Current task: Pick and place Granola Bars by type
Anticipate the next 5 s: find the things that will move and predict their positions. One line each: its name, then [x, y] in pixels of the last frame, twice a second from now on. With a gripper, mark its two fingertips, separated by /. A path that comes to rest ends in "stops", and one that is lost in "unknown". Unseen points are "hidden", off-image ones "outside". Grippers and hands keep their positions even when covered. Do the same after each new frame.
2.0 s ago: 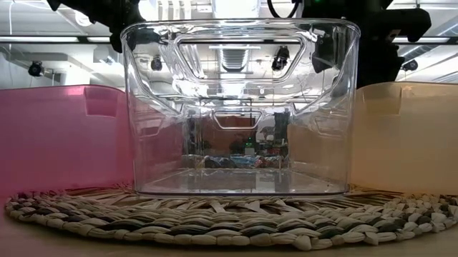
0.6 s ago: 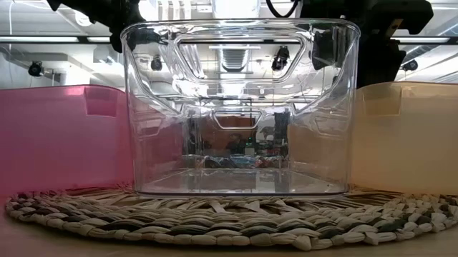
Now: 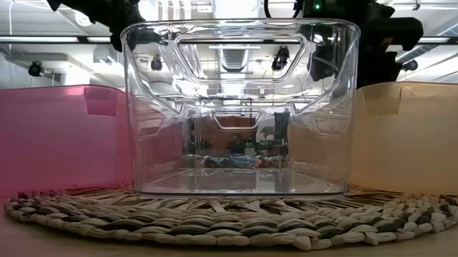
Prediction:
robot's left gripper: [162, 39]/[162, 39] [162, 39]/[162, 39] [162, 39]/[162, 39] [162, 39]/[162, 39] [163, 42]/[163, 42] [167, 33]/[167, 33] [177, 33]/[177, 33] [180, 59]/[180, 59] [184, 89]/[184, 89] [187, 114]/[184, 113] [188, 123]/[180, 122]
robot's right gripper: [372, 123]/[366, 129] [343, 104]/[338, 114] [294, 76]/[294, 82] [294, 71]/[294, 71] stops

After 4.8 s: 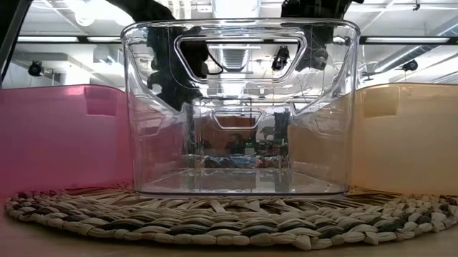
yellow-brown granola bar: [195, 161] [195, 161] [195, 161] [195, 161] [195, 161] [194, 159] [194, 153] [201, 128] [222, 85] hidden hidden
robot's left gripper: [189, 118]/[182, 117] [183, 140]/[174, 138] [187, 151]/[178, 151] [188, 159]/[177, 159] [186, 165]/[175, 165] [181, 164]/[177, 164] [188, 144]/[184, 144] [201, 111]/[199, 111] [221, 82]/[219, 82] [232, 55]/[231, 55] outside
robot's right gripper: [295, 68]/[295, 68] [295, 67]/[295, 67] [295, 67]/[295, 67] [295, 67]/[295, 67] [295, 67]/[295, 67] [295, 68]/[295, 68] [294, 67]/[294, 67] [295, 44]/[295, 44] [322, 12]/[322, 12] [343, 16]/[343, 16] [348, 12]/[348, 12]

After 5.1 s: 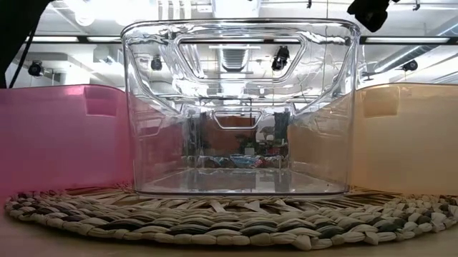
yellow-brown granola bar: hidden hidden hidden [347, 10] [349, 10] [351, 13] [348, 19] [345, 24] [345, 23] [345, 23] hidden
robot's left gripper: outside outside outside outside outside outside outside outside outside outside [350, 1]/outside
robot's right gripper: [349, 12]/[349, 12] outside outside outside outside outside outside outside outside outside outside

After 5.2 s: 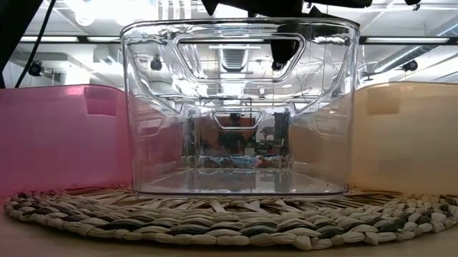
robot's left gripper: [349, 2]/outside [349, 2]/outside outside outside outside outside outside [173, 8]/[173, 8] stops
robot's right gripper: outside outside outside outside outside outside [317, 12]/[317, 12] [301, 19]/[301, 19] [277, 46]/[277, 46] [250, 49]/[250, 49] [247, 67]/[247, 67]

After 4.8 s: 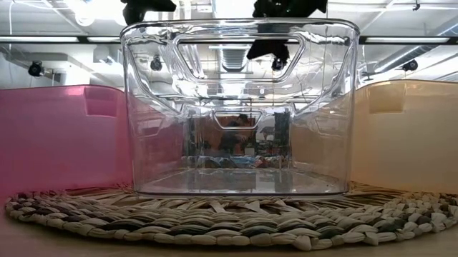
robot's right gripper: [248, 58]/[248, 58] [243, 87]/[243, 87] [243, 109]/[243, 109] [244, 123]/[244, 123] [243, 126]/[246, 130] [243, 137]/[246, 142] [247, 159]/[251, 162] [249, 161]/[254, 162] [245, 149]/[250, 151] [244, 159]/[248, 159] [241, 162]/[245, 162]

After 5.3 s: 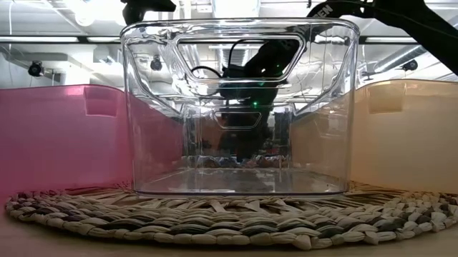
blue and brown granola bar: [240, 161] [240, 161] [237, 155] [236, 137] [235, 118] [222, 69] [199, 34] [165, 13] [137, 38] [116, 93] [95, 148]
robot's left gripper: [173, 8]/[173, 8] [173, 8]/[173, 8] [173, 8]/[173, 8] [173, 8]/[173, 8] [171, 9]/[171, 9] [149, 6]/[149, 6] outside stops
robot's right gripper: [239, 161]/[243, 162] [238, 162]/[243, 163] [245, 168]/[247, 169] [246, 162]/[247, 162] [233, 113]/[233, 113] [215, 67]/[215, 68] [194, 39]/[194, 39] [168, 7]/[168, 8] [117, 18]/[118, 20] [98, 30]/[99, 32] [97, 23]/[105, 45]

